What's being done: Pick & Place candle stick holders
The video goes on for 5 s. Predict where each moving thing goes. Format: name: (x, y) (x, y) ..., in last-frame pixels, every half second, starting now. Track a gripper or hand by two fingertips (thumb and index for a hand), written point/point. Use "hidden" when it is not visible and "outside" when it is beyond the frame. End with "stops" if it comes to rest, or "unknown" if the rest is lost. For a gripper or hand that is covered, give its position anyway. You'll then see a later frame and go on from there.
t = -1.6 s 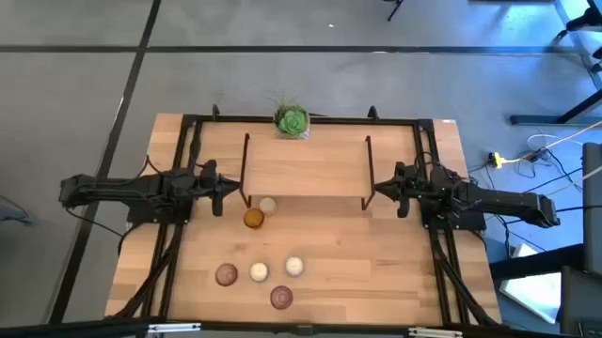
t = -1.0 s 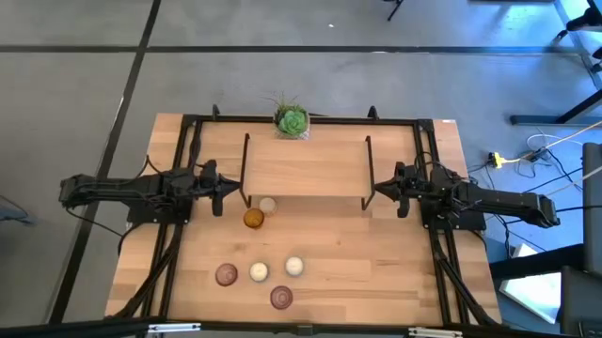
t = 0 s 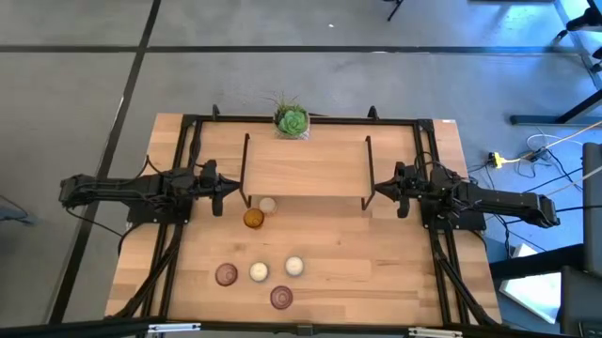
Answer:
robot's left gripper: (243, 186)/(243, 186) (243, 186)/(243, 186) (243, 186)/(243, 186) (243, 185)/(243, 185) (241, 179)/(241, 179) (227, 157)/(227, 157) (218, 192)/(218, 192) (240, 196)/(240, 196) (288, 235)/(288, 235) (255, 238)/(255, 238) (243, 237)/(243, 237)
robot's right gripper: (372, 187)/(372, 187) (372, 187)/(372, 187) (374, 183)/(374, 183) (380, 172)/(380, 172) (389, 161)/(389, 161) (403, 152)/(403, 152) (411, 152)/(411, 152) (429, 162)/(429, 162) (424, 180)/(424, 180) (393, 214)/(393, 214) (385, 260)/(385, 260)

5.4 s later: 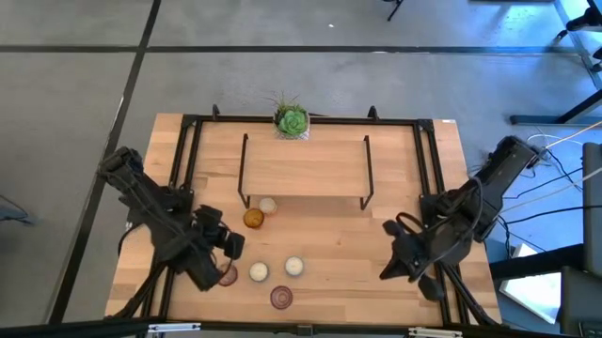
amber glass candlestick holder: (254, 219) (254, 219) hidden hidden hidden hidden (267, 250) (286, 182) (289, 162) (296, 157) (294, 160)
person's hand: outside outside outside outside outside outside outside (22, 131)/(39, 129) (35, 67)/(51, 68) outside outside
robot's left gripper: (227, 229)/(227, 229) (232, 228)/(240, 228) (240, 220)/(250, 220) (243, 217)/(253, 217) (241, 225)/(245, 225) (249, 232)/(250, 232) (260, 250)/(261, 251) (275, 182)/(276, 182) (279, 172)/(280, 173) (290, 155)/(290, 156) (287, 154)/(287, 155)
robot's right gripper: (381, 279)/(381, 279) (379, 277)/(377, 271) (377, 275)/(374, 267) (377, 275)/(374, 267) (378, 276)/(375, 267) (378, 276)/(375, 268) (378, 276)/(375, 268) (365, 263)/(363, 256) (348, 208)/(351, 202) (338, 174)/(341, 168) (336, 173)/(340, 167)

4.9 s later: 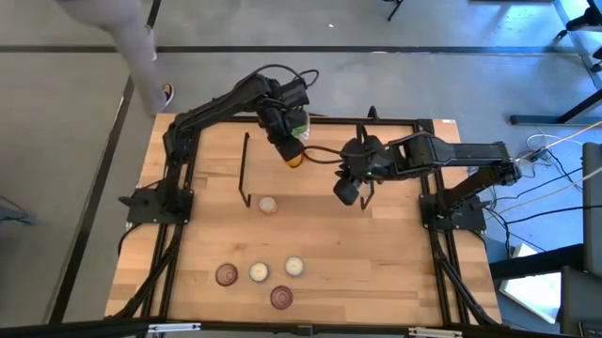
amber glass candlestick holder: (295, 158) (290, 170) (278, 181) (271, 185) (280, 158) (275, 130) (273, 154) (271, 177) (276, 181) (283, 181) (289, 181)
robot's left gripper: (289, 155)/(290, 156) (281, 162)/(281, 163) (254, 189)/(254, 190) (264, 180)/(264, 182) (269, 149)/(269, 151) (275, 123)/(276, 124) (266, 145)/(266, 146) (267, 179)/(267, 180) (276, 179)/(276, 180) (285, 184)/(285, 185) (286, 181)/(286, 182)
robot's right gripper: (336, 173)/(340, 167) (336, 179)/(339, 173) (326, 180)/(329, 174) (318, 184)/(320, 179) (310, 207)/(309, 200) (302, 217)/(297, 211) (325, 187)/(318, 181) (316, 179)/(312, 172) (316, 186)/(311, 172) (313, 184)/(310, 171) (308, 186)/(306, 174)

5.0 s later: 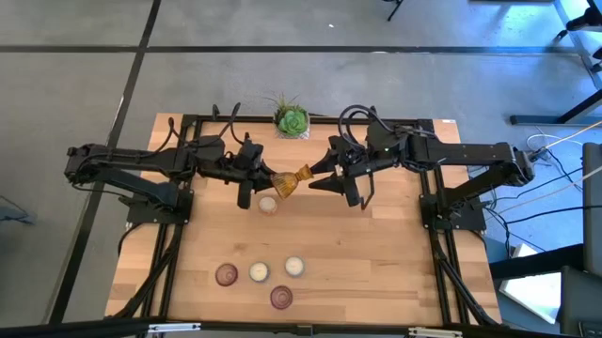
amber glass candlestick holder: (289, 181) (291, 184) (290, 185) (300, 174) (309, 170) (315, 173) (313, 170) (315, 180) (330, 187) hidden hidden
robot's left gripper: (286, 181)/(286, 182) (287, 183)/(287, 184) (284, 183)/(284, 185) (272, 184)/(272, 186) (259, 173)/(259, 175) (258, 173)/(258, 175) (258, 175)/(258, 177) (258, 176)/(258, 178) (258, 166)/(259, 167) (271, 155)/(272, 156) (286, 150)/(287, 151)
robot's right gripper: (308, 186)/(306, 174) (306, 183)/(305, 179) (307, 184)/(307, 182) (310, 185)/(310, 183) (325, 159)/(326, 157) (317, 169)/(318, 167) (322, 161)/(322, 159) (323, 171)/(324, 169) (332, 184)/(333, 182) (358, 167)/(358, 165) (351, 155)/(352, 153)

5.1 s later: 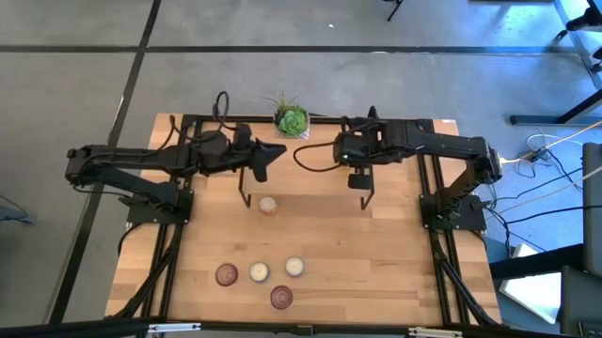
robot's left gripper: (286, 146)/(287, 148) (285, 144)/(286, 146) (285, 147)/(286, 148) (287, 155)/(287, 157) (288, 169)/(288, 171) (286, 175)/(286, 177) stops
robot's right gripper: (350, 156)/(350, 154) (344, 157)/(344, 155) (338, 164)/(339, 153) (343, 152)/(346, 143) (353, 174)/(353, 174) (351, 168)/(351, 168) (341, 161)/(341, 161) (330, 164)/(330, 164) (358, 168)/(358, 168) (357, 156)/(357, 156) (345, 155)/(345, 155)

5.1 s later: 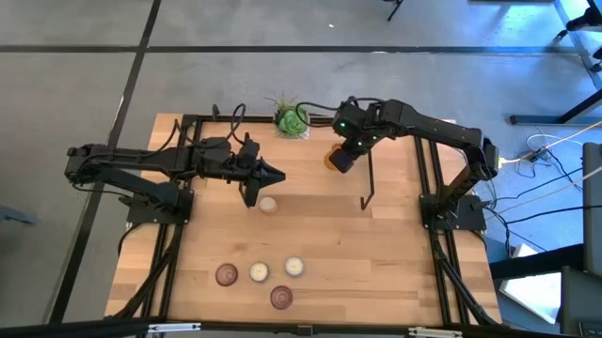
amber glass candlestick holder: (335, 158) (331, 157) (323, 155) (316, 155) (311, 154) stops
robot's left gripper: (285, 176)/(286, 178) (285, 176)/(285, 178) (285, 177)/(285, 179) (285, 177)/(285, 179) (285, 177)/(285, 179) (285, 177)/(285, 179) (275, 185)/(274, 187) (265, 219)/(265, 221) (227, 266)/(230, 269) (212, 269)/(218, 273) (218, 269)/(224, 273)
robot's right gripper: (344, 154)/(344, 154) (343, 150)/(343, 150) (336, 161)/(336, 161) (325, 158)/(325, 158) (319, 155)/(319, 155) (315, 154)/(315, 154) (325, 183)/(325, 183) (344, 222)/(344, 221) (357, 250)/(357, 244) (352, 252)/(353, 242) (351, 250)/(352, 241)

